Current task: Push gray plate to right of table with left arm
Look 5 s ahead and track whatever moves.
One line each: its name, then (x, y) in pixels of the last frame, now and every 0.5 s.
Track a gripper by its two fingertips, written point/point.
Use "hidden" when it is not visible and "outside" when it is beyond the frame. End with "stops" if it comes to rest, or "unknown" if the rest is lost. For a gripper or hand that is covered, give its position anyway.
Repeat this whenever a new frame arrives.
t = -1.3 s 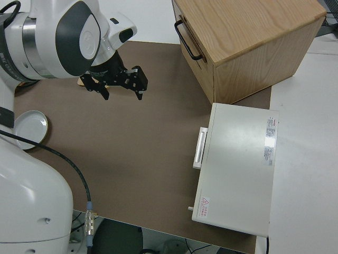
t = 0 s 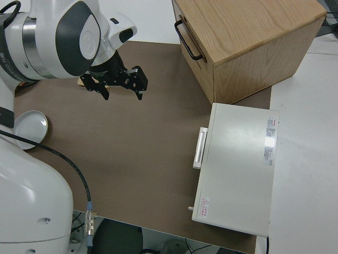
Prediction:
gray plate: (30, 130) (30, 130) (30, 130) (30, 130) (30, 130) (34, 130) (53, 126) (70, 131) (87, 136) (96, 139) (96, 139)
left gripper: outside outside (23, 132)/(8, 137) (21, 132)/(10, 136) (18, 132)/(12, 135) (20, 132)/(17, 134) (38, 130)/(36, 132) (55, 136)/(52, 138) (71, 143)/(68, 145) (81, 147)/(76, 149) (78, 142)/(68, 146)

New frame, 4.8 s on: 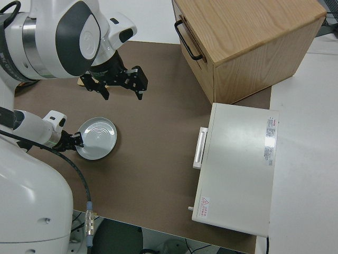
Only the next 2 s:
left gripper: (83, 146)/(76, 150) (70, 136)/(56, 139) (58, 127)/(37, 129) outside outside

